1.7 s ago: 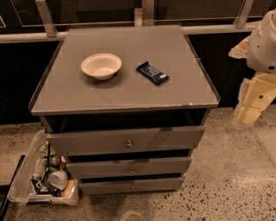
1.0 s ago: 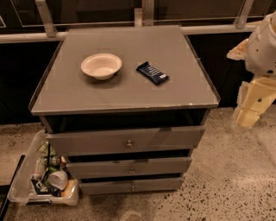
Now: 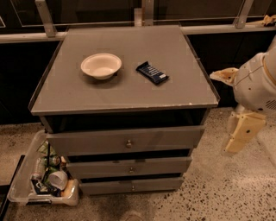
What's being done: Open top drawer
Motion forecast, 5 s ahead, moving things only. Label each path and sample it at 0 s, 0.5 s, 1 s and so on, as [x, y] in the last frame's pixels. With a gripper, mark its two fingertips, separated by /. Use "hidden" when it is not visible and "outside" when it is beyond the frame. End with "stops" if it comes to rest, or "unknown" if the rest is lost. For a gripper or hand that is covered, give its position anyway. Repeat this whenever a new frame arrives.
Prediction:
robot gripper: [210, 76]/[227, 154] [213, 84]/[226, 160] [216, 92]/[225, 167] [209, 97]/[209, 167] [204, 98]/[200, 165] [196, 103]/[190, 167] [190, 110]/[182, 170] [186, 114]/[177, 171] [181, 115]/[174, 171] [177, 116]/[171, 170] [174, 112]/[170, 163]

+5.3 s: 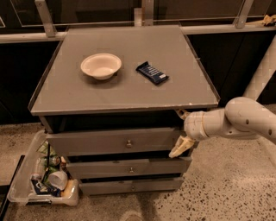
robot gripper: [173, 107]/[170, 156] [169, 109]/[168, 159] [167, 117]/[165, 167] [168, 114]/[165, 161] [166, 116]/[164, 155] [165, 121]/[162, 149] [163, 126]/[161, 142] [163, 130]/[162, 144] [163, 132]/[162, 146] [163, 132]/[162, 146] [166, 126]/[164, 154]

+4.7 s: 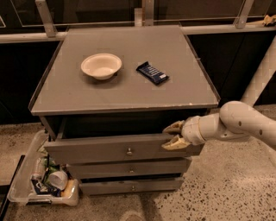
gray wooden drawer with knob: [126, 141] [126, 141] [126, 142] [126, 144] [126, 146] [125, 147] [126, 147] [126, 147] [126, 146] [126, 148] [126, 151]
robot gripper: [163, 132]/[162, 146] [167, 124]/[165, 158] [168, 128]/[166, 156] [167, 136]/[166, 152] [167, 141]/[167, 155] [167, 142]/[166, 156] [167, 142]/[167, 156] [169, 138]/[168, 161] [176, 129]/[171, 177] [173, 139]/[171, 171] [171, 150]/[170, 165]

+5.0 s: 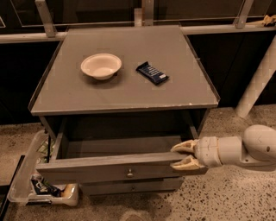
gray wooden drawer with knob: [126, 151] [126, 152] [126, 153] [126, 154] [126, 154] [126, 154] [126, 155] [126, 157] [126, 159] [126, 160] [126, 161]
robot gripper: [171, 150]/[170, 165] [171, 153]/[171, 168] [172, 155]/[172, 170] [172, 156]/[172, 171] [175, 149]/[175, 182] [176, 145]/[177, 188] [173, 157]/[174, 174] [173, 163]/[174, 178] [174, 165]/[175, 180] [176, 168]/[176, 184] [176, 169]/[177, 185]

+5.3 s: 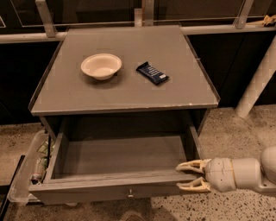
gray wooden drawer with knob: [126, 161] [126, 160] [125, 160] [126, 161] [126, 163] [126, 164] [126, 165] [126, 166] [126, 167] stops
robot gripper: [176, 169]/[177, 184] [176, 167]/[177, 186] [174, 161]/[176, 189] [175, 166]/[176, 190] [175, 172]/[177, 191] [176, 176]/[177, 192] [177, 178]/[178, 195] [177, 179]/[178, 196] [178, 182]/[179, 199] [179, 184]/[180, 201] [179, 186]/[180, 203]

